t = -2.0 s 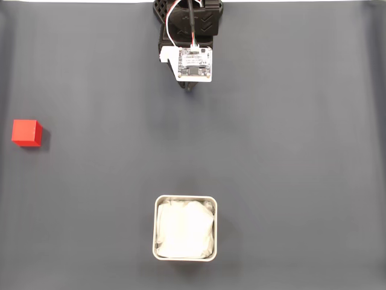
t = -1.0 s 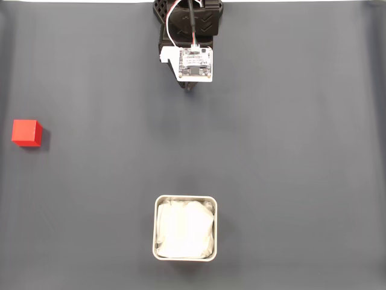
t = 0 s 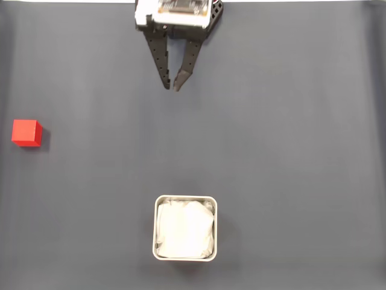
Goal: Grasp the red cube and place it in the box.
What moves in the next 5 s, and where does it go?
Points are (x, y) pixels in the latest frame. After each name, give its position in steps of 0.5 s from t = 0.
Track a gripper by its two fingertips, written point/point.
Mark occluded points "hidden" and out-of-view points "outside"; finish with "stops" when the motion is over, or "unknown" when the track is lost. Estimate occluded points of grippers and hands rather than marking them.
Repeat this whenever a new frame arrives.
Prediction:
black robot gripper: (168, 89)/(176, 91) (125, 85)/(132, 89) (96, 85)/(102, 90) (67, 84)/(72, 90) (42, 87)/(50, 99) (26, 93)/(41, 116) (14, 96)/(32, 126) (22, 100)/(44, 133) (26, 105)/(51, 139) (28, 111)/(55, 145) (30, 116)/(57, 150)

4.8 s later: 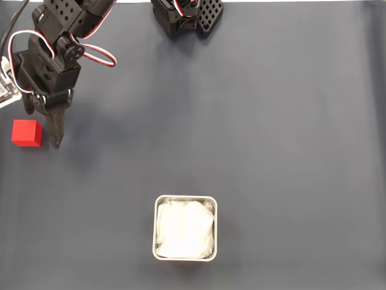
red cube: (27, 133) (27, 133) (27, 138) (28, 142) (28, 147) (29, 148) (29, 150) (30, 151) (29, 156) (36, 168) (65, 183)
black robot gripper: (30, 114)/(57, 148) (30, 119)/(57, 152) (27, 124)/(55, 158) (24, 129)/(52, 165) (20, 134)/(50, 171) (21, 135)/(46, 168) (22, 137)/(41, 165) (22, 139)/(37, 163) (21, 144)/(39, 168) (28, 155)/(49, 179) (56, 172)/(82, 191)

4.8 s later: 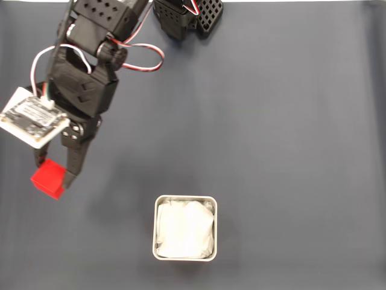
red cube: (49, 179) (90, 190) (131, 202) (166, 210) (183, 214) (186, 218) (185, 223) (183, 232) (182, 235) stops
black robot gripper: (40, 166)/(65, 188) (79, 180)/(107, 196) (117, 194)/(150, 205) (151, 204)/(185, 210) (168, 209)/(202, 213) (171, 215)/(204, 218) (171, 217)/(216, 217) (171, 219)/(244, 210) (171, 222)/(257, 206) (171, 222)/(255, 207) (174, 212)/(241, 203)

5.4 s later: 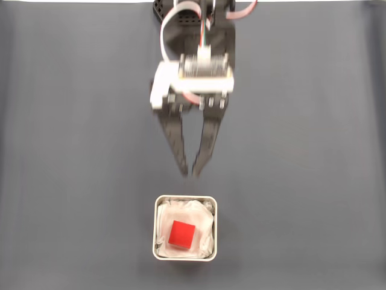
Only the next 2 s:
black robot gripper: (186, 175)/(195, 176) (185, 113)/(192, 114) (185, 103)/(192, 105) (185, 94)/(191, 96) (185, 88)/(191, 91)

